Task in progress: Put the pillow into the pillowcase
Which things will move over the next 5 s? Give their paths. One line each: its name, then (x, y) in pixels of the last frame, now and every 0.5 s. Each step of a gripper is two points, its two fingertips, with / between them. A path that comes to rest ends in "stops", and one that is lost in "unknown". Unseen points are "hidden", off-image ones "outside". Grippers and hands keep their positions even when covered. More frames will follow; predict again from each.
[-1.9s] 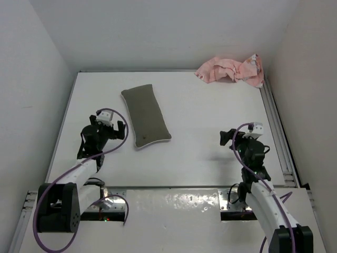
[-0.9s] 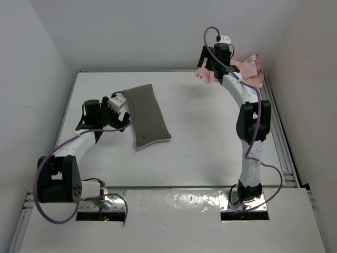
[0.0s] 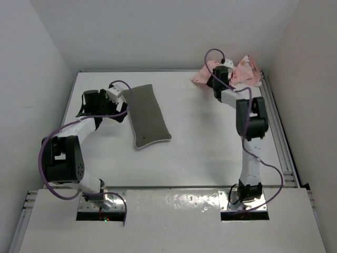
grey pillow: (146, 116) (146, 116) (146, 116) (146, 116) (146, 116) (146, 116) (146, 116) (146, 116) (139, 106) (120, 126) (126, 136)
pink patterned pillowcase: (228, 73) (200, 85) (203, 100) (204, 107) (202, 109) (196, 115) (190, 121) (190, 121) (200, 123) (194, 131) (194, 131)
robot's left gripper: (113, 104)/(127, 113) (121, 101)/(135, 113) (122, 102)/(136, 114) (123, 104)/(137, 117) (123, 104)/(137, 117) (120, 103)/(135, 115) (136, 126)/(133, 145) (147, 132)/(143, 140) (136, 122)/(137, 124) (139, 129)/(142, 142) (135, 122)/(133, 140)
robot's right gripper: (210, 79)/(210, 79) (237, 47)/(238, 47) (188, 73)/(206, 72) (215, 97)/(225, 99) (208, 123)/(208, 123) (164, 104)/(176, 100) (198, 109)/(215, 104) (205, 121)/(207, 120) (221, 123)/(221, 123) (204, 132)/(222, 131) (197, 129)/(205, 123)

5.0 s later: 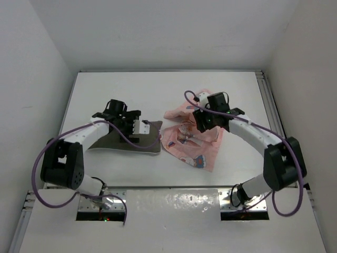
grey pillow: (126, 136) (125, 133) (123, 129) (141, 130) (147, 130) (153, 129) (152, 122) (156, 121) (158, 122) (160, 123) (168, 121)
pink patterned pillowcase: (194, 131) (194, 131) (193, 131) (193, 128) (192, 126) (191, 124) (189, 115) (195, 125) (201, 131) (202, 130) (201, 127)
robot's left gripper: (136, 121)/(134, 139) (134, 133)/(133, 134) (128, 120)/(128, 122) (143, 123)/(142, 125) (162, 132)/(162, 134) (161, 118)/(162, 120) (155, 107)/(157, 108) (161, 107)/(163, 108) (148, 92)/(161, 104) (130, 120)/(142, 130) (159, 117)/(160, 118)
robot's right gripper: (198, 128)/(206, 122) (195, 137)/(198, 134) (192, 121)/(192, 121) (187, 101)/(188, 101) (183, 108)/(183, 108) (178, 122)/(178, 122) (183, 121)/(183, 121) (169, 117)/(170, 117) (176, 116)/(176, 116) (175, 119)/(175, 119) (168, 109)/(169, 109)

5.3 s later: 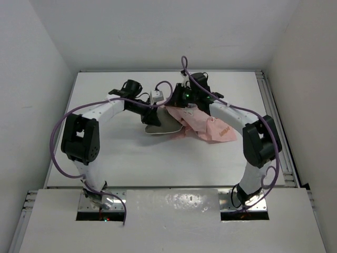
grey pillow: (174, 120) (175, 118) (172, 121) (167, 123) (163, 128) (158, 138) (158, 138) (159, 136) (166, 126) (175, 116) (171, 116)
pink patterned pillowcase: (200, 124) (206, 121) (209, 121) (207, 117) (200, 110) (188, 108) (188, 107) (190, 107) (183, 108) (173, 109) (166, 110)
robot's left gripper: (161, 123)/(162, 124) (159, 119)/(162, 130) (164, 89)/(168, 99) (177, 102)/(179, 106) (164, 111)/(164, 112) (146, 116)/(151, 123) (140, 110)/(147, 119) (146, 118)/(147, 119) (146, 126)/(146, 126) (145, 138)/(145, 139) (143, 141)/(143, 141)
robot's right gripper: (165, 104)/(165, 104) (174, 113)/(188, 115) (200, 114)/(202, 114) (192, 118)/(196, 119) (186, 89)/(186, 89) (184, 100)/(197, 105) (166, 128)/(182, 130) (155, 136)/(170, 139) (172, 119)/(174, 119) (178, 113)/(180, 114) (177, 106)/(179, 107)

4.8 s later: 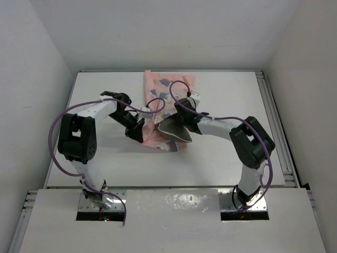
grey pillow: (173, 116) (170, 116) (166, 122) (166, 122) (163, 119) (156, 107) (148, 103) (148, 108) stops
pink patterned pillowcase: (167, 110) (164, 109) (165, 110) (165, 110) (164, 109) (155, 104) (142, 100) (139, 106) stops
robot's left gripper: (143, 142)/(143, 142) (144, 139)/(144, 139) (141, 141)/(141, 141) (138, 141)/(139, 142) (140, 142)/(140, 143) (144, 132)/(144, 132) (148, 117)/(148, 117) (150, 105)/(150, 106) (152, 105)/(151, 106) stops
robot's right gripper: (179, 116)/(181, 117) (170, 105)/(180, 109) (190, 132)/(192, 132) (174, 145)/(190, 142) (163, 132)/(165, 131) (158, 108)/(159, 108) (153, 103)/(170, 104) (187, 115)/(191, 114) (171, 134)/(179, 125) (170, 137)/(173, 134) (183, 132)/(184, 131)

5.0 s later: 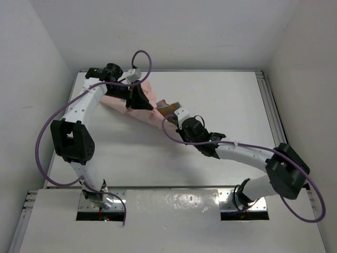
grey pillow: (148, 107) (173, 104) (162, 119) (155, 98) (148, 81) (152, 86) (156, 92) (157, 96) (153, 95) (156, 96) (155, 88)
pink patterned pillowcase: (137, 105) (177, 117) (161, 130) (154, 103) (148, 81) (151, 87) (155, 93) (156, 98) (151, 97) (155, 97) (155, 90)
robot's left gripper: (153, 107)/(153, 107) (149, 82)/(149, 83) (141, 76)/(141, 77) (137, 37)/(138, 37) (119, 38)/(120, 39) (130, 40)/(131, 41) (143, 45)/(143, 46) (146, 48)/(146, 48) (145, 50)/(145, 51) (147, 52)/(147, 53) (138, 44)/(139, 44)
robot's right gripper: (183, 132)/(184, 131) (191, 73)/(192, 72) (194, 84)/(194, 84) (197, 69)/(198, 68) (210, 49)/(211, 49) (169, 84)/(185, 71) (155, 91)/(170, 74) (168, 82)/(185, 71) (175, 89)/(189, 76) (165, 81)/(175, 67) (181, 69)/(182, 68)

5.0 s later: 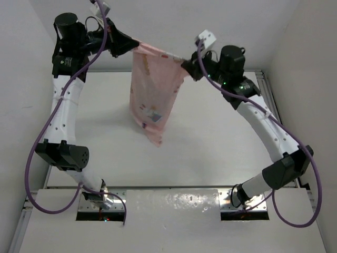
grey pillow: (155, 87) (174, 72) (142, 108) (166, 69) (155, 105) (147, 117) (148, 118) (156, 119) (164, 121) (168, 123) (169, 121)
pink patterned pillowcase: (155, 90) (172, 76) (142, 116) (165, 69) (155, 98) (143, 111) (143, 116) (151, 121) (158, 126) (162, 129) (163, 129)
robot's left gripper: (137, 41)/(137, 41) (131, 22)/(132, 23) (151, 68)/(151, 69) (147, 8)/(148, 9) (125, 96)/(126, 96) (92, 137)/(98, 145) (96, 113)/(106, 127) (118, 131)/(119, 133) (135, 114)/(137, 129) (158, 119)/(162, 129) (169, 130)/(170, 131)
robot's right gripper: (183, 63)/(183, 62) (199, 29)/(200, 29) (212, 24)/(213, 23) (183, 74)/(200, 65) (188, 121)/(204, 113) (172, 125)/(181, 120) (143, 133)/(157, 131) (161, 117)/(162, 117) (176, 121)/(177, 120) (182, 140)/(194, 138) (180, 148)/(184, 149)

